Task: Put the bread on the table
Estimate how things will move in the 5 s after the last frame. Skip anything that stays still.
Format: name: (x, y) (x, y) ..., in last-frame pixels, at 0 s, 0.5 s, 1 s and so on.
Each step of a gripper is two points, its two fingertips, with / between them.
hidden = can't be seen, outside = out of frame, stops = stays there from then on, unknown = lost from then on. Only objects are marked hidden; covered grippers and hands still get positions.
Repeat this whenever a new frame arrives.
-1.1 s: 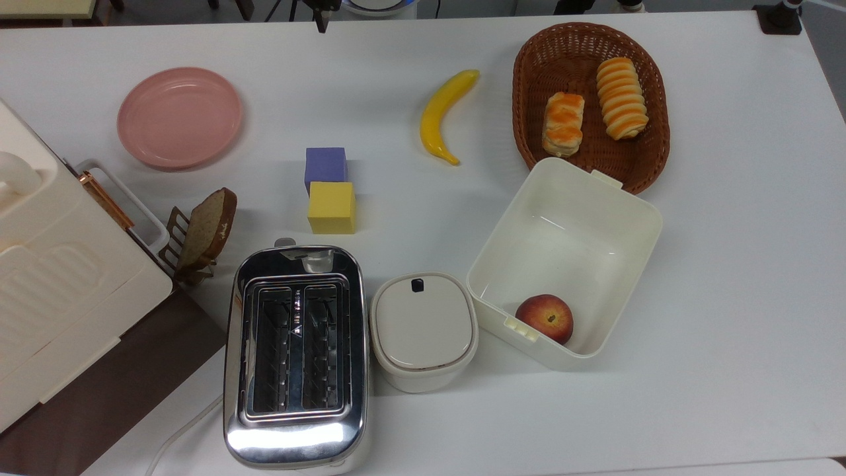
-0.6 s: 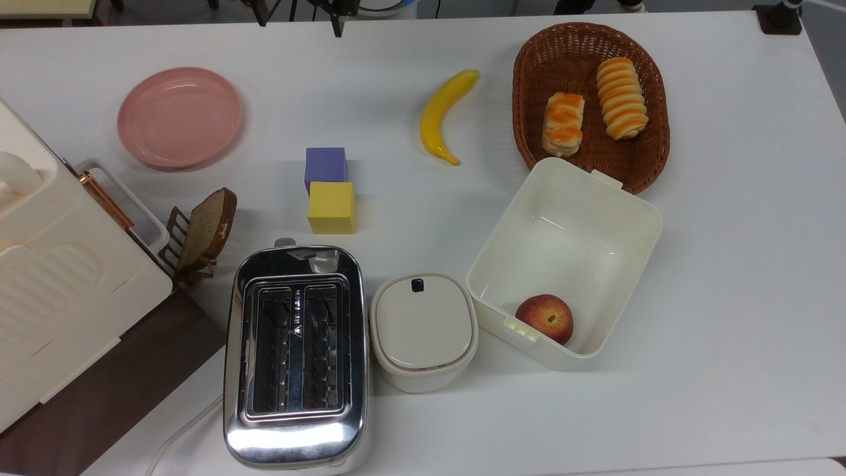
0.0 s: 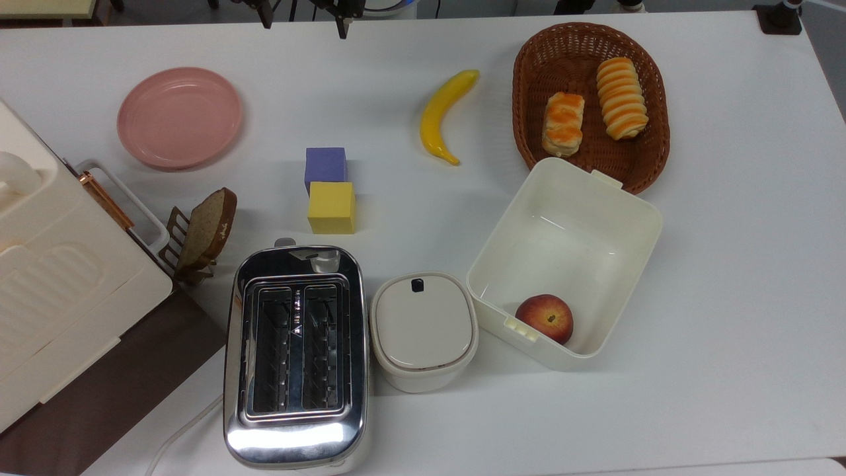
gripper: (274, 25)/(342, 33) (275, 21)/(343, 30) (275, 21)/(343, 30) (275, 21)/(343, 30) (275, 21)/(343, 30) (275, 21)/(343, 30) (275, 22)/(343, 30) (277, 22)/(345, 31) (374, 36)/(441, 40) (508, 89)/(568, 93) (559, 106)/(613, 112)

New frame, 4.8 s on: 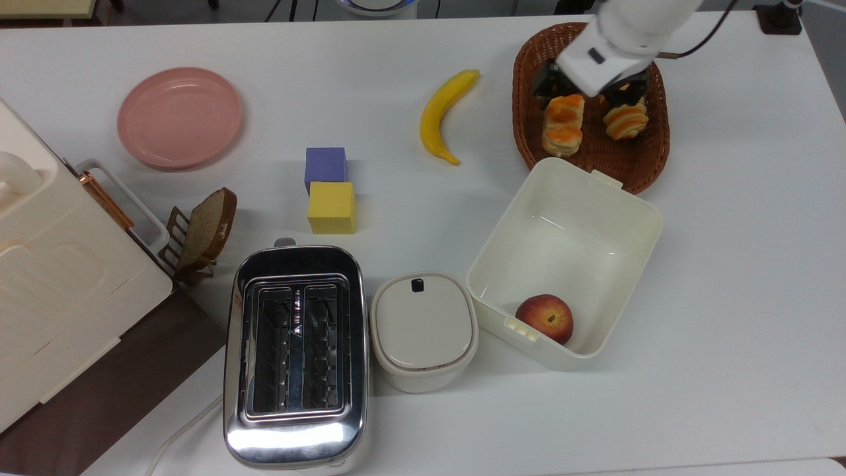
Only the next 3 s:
short golden bread roll: (563, 124) (563, 124) (566, 125) (547, 105) (465, 94) (409, 134) (426, 163)
gripper: (548, 107)/(603, 114) (560, 126)/(610, 134) (557, 142)/(587, 147) (564, 110)/(573, 111) (467, 105)/(474, 106) (383, 118)/(417, 123) (314, 82)/(379, 92)

